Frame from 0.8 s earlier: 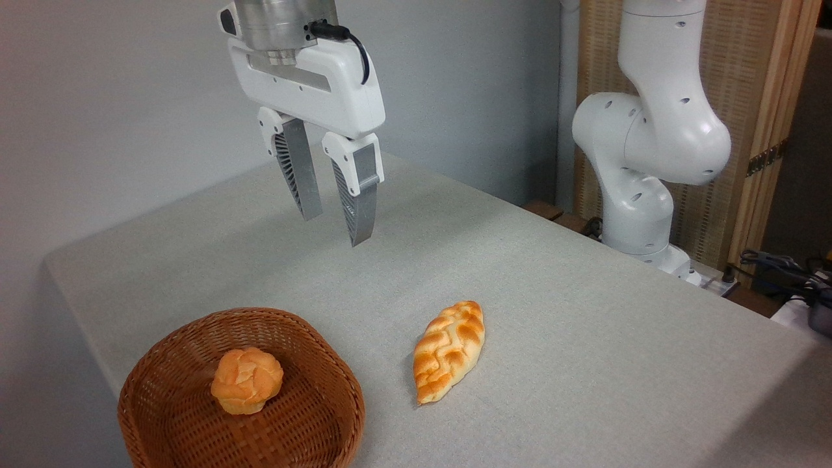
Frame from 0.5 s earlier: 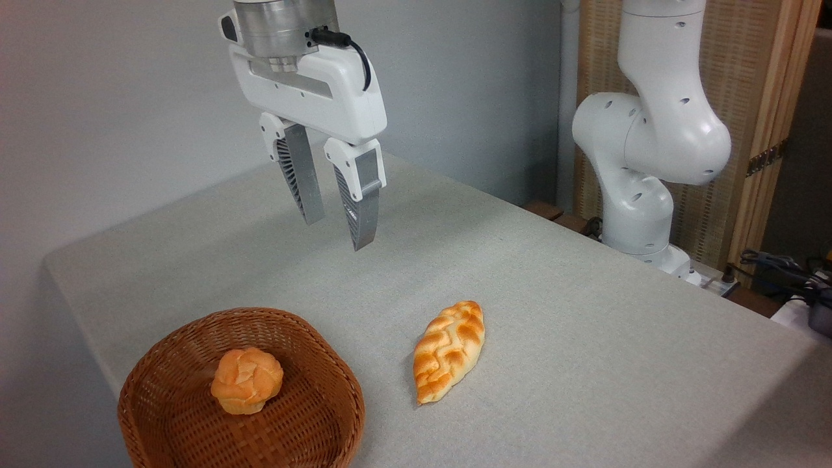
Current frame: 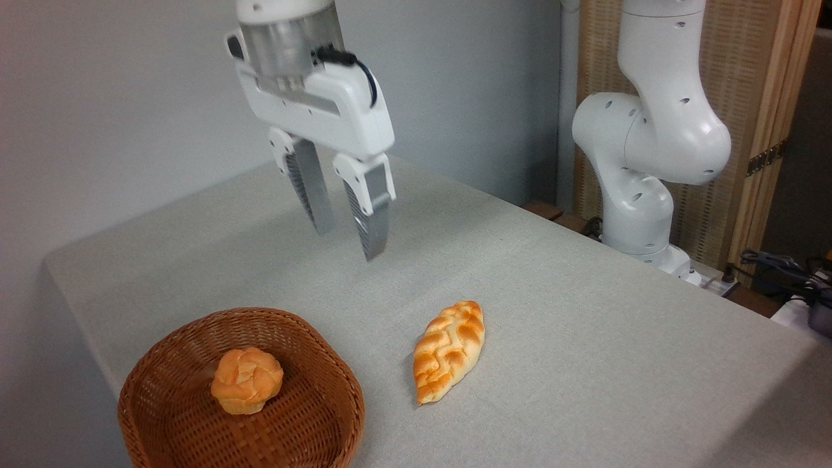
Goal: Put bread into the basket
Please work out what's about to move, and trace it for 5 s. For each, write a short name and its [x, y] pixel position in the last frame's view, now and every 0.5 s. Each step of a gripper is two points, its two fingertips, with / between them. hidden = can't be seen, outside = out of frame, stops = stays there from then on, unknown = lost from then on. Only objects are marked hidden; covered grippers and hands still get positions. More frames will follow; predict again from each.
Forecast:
long braided bread loaf: [450, 350] [449, 350] [449, 350] [439, 344] [442, 346] [419, 339] [318, 318] [248, 374] [243, 396] [251, 405] [256, 411]
robot gripper: [325, 231]/[374, 256] [373, 275]/[426, 295] [422, 319]/[478, 333] [422, 333]/[480, 350] [432, 337]/[465, 346] [414, 322]/[442, 330] [321, 303]/[342, 315] [256, 355]/[273, 373] [239, 362]/[261, 390] [231, 353]/[261, 391] [237, 309]/[276, 348]

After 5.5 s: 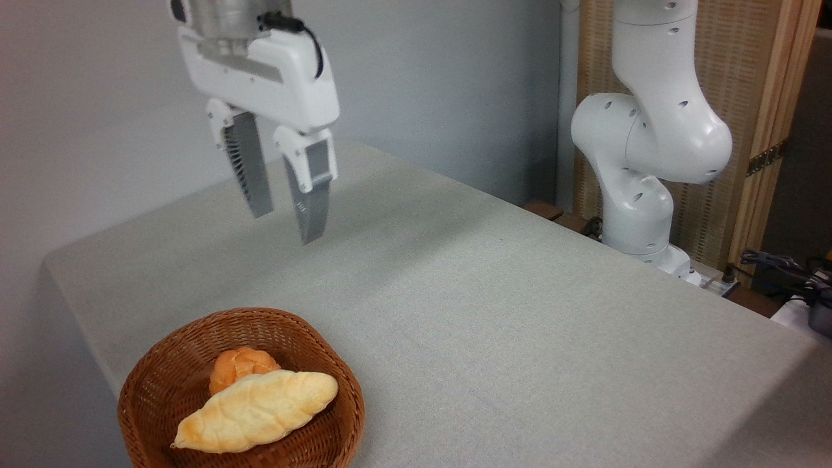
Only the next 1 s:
robot gripper: [263, 214]/[312, 241] [317, 207]/[364, 233] [325, 216]/[376, 243]

